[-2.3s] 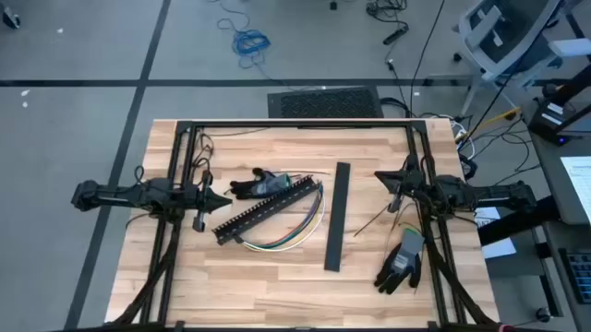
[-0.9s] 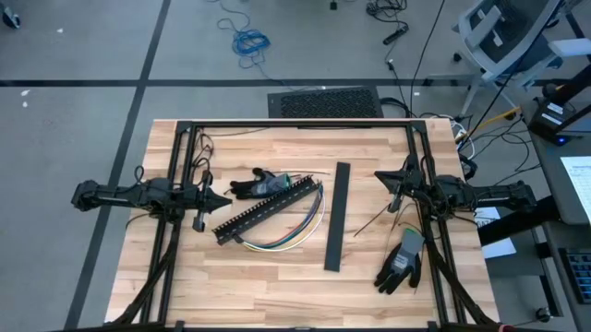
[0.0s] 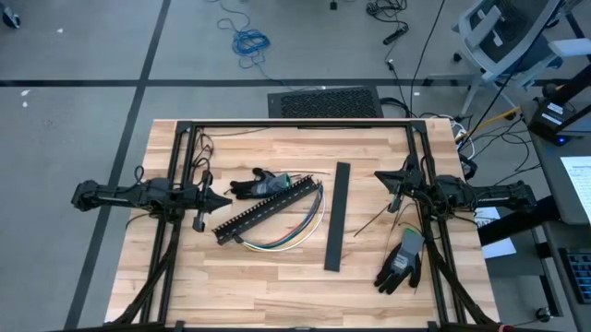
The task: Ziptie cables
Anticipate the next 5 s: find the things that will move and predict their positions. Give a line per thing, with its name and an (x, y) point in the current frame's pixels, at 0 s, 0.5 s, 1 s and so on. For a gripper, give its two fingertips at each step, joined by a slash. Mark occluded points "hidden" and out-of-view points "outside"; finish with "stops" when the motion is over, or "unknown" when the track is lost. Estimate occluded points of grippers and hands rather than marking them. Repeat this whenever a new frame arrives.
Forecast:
robot's left gripper: (234, 203)/(234, 203) (234, 203)/(234, 203) (234, 203)/(234, 203) (232, 201)/(232, 201) (246, 188)/(246, 188) (255, 162)/(255, 162) (253, 151)/(253, 151) (243, 145)/(243, 145) (237, 145)/(237, 145) stops
robot's right gripper: (375, 172)/(375, 172) (375, 172)/(375, 172) (375, 172)/(375, 172) (375, 172)/(375, 172) (375, 172)/(375, 172) (375, 172)/(375, 172) (408, 153)/(408, 153) (386, 195)/(386, 195) (392, 191)/(392, 191) (389, 195)/(389, 195) (398, 205)/(406, 195)

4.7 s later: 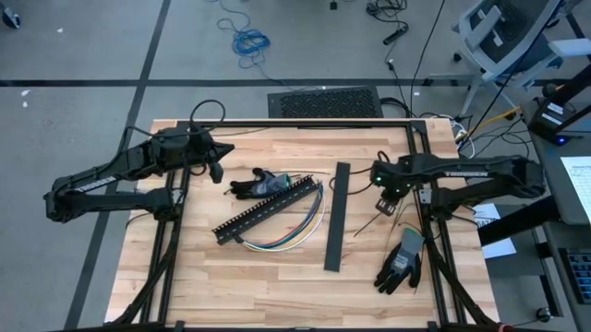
black zip tie: (379, 214) (377, 214) (376, 214) (367, 209) (349, 202) (349, 202) (349, 202) (349, 202) (351, 202) (354, 195) (327, 167)
robot's right gripper: (385, 199)/(388, 195) (396, 205)/(403, 195) (393, 203)/(398, 195) (381, 198)/(387, 191) (356, 172)/(365, 169) (347, 171)/(356, 172) (352, 172)/(358, 172) (350, 174)/(356, 174) (355, 175)/(357, 175) (349, 169)/(349, 169) (318, 133)/(318, 133)

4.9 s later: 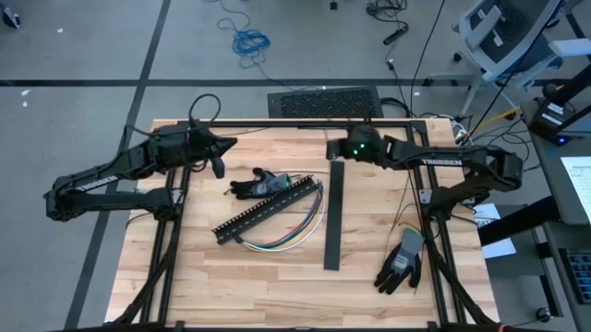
black zip tie: (332, 169) (305, 160) (304, 162) (303, 164) (298, 168) (292, 169) (293, 163) (293, 163) (293, 163) (291, 160) (288, 163)
robot's left gripper: (239, 139)/(239, 139) (252, 147)/(252, 147) (263, 158)/(263, 168) (280, 174)/(276, 182) (287, 186)/(284, 193) (292, 183)/(290, 190) (289, 180)/(287, 187) (293, 190)/(291, 197) (293, 193)/(292, 198) (291, 186)/(291, 186) (283, 162)/(284, 162)
robot's right gripper: (326, 142)/(326, 142) (305, 127)/(305, 127) (302, 136)/(302, 136) (304, 129)/(304, 129) (299, 137)/(299, 137) (293, 137)/(293, 137) (295, 130)/(295, 130) (295, 130)/(295, 130) (295, 129)/(295, 129) (293, 134)/(293, 134) (290, 145)/(290, 145)

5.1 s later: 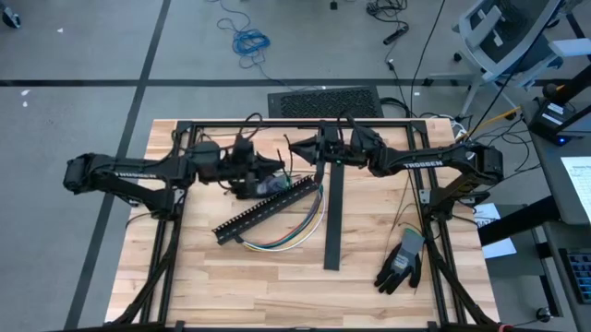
robot's right gripper: (290, 146)/(290, 146) (289, 152)/(289, 152) (290, 150)/(290, 150) (290, 149)/(290, 149) (290, 149)/(290, 149) (290, 157)/(290, 157) (290, 161)/(290, 161) (291, 165)/(291, 165) (290, 178)/(290, 178) stops

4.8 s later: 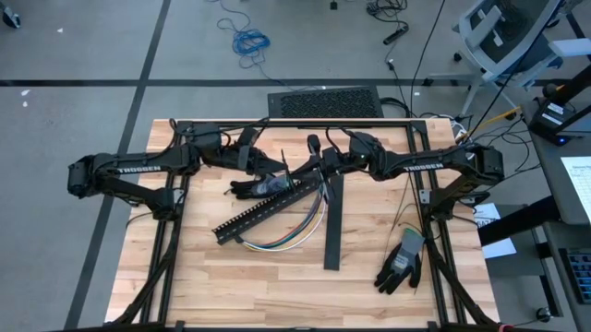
black zip tie: (288, 173) (289, 174) (289, 172) (290, 162) (289, 156) stops
robot's left gripper: (287, 165)/(286, 165) (286, 168)/(285, 167) (285, 165)/(284, 165) (272, 151)/(270, 152) (275, 137)/(274, 140) (284, 136)/(283, 140) (287, 139)/(286, 143) (284, 139)/(282, 142) (284, 140)/(282, 144) (285, 136)/(284, 140) (286, 136)/(285, 140)
robot's right gripper: (290, 176)/(290, 176) (290, 175)/(290, 175) (290, 173)/(290, 173) (291, 162)/(291, 162) (290, 148)/(290, 148) (289, 155)/(289, 155) (289, 153)/(289, 153) stops

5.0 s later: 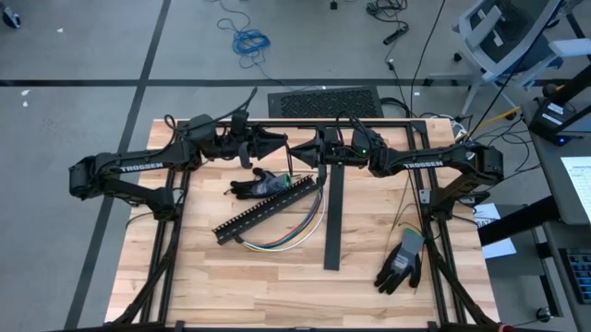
black zip tie: (289, 157) (289, 156) (288, 153) (287, 148) (283, 142) (280, 148) (286, 162) (318, 173) (339, 179) (338, 184) (339, 184)
robot's left gripper: (286, 136)/(285, 140) (286, 136)/(285, 138) (285, 130)/(285, 130) (283, 121)/(283, 121) (274, 110)/(274, 110) (262, 98)/(262, 98) (271, 116)/(271, 116) (255, 119)/(255, 119) (254, 162)/(254, 162) (251, 219)/(251, 219) (247, 239)/(245, 251)
robot's right gripper: (290, 150)/(290, 150) (289, 150)/(289, 150) (289, 150)/(289, 150) (289, 156)/(289, 156) (290, 161)/(290, 161) (293, 172)/(293, 172) (298, 161)/(298, 161) (372, 179)/(372, 179) (365, 186)/(365, 186) (359, 195)/(359, 195) (359, 195)/(359, 195)

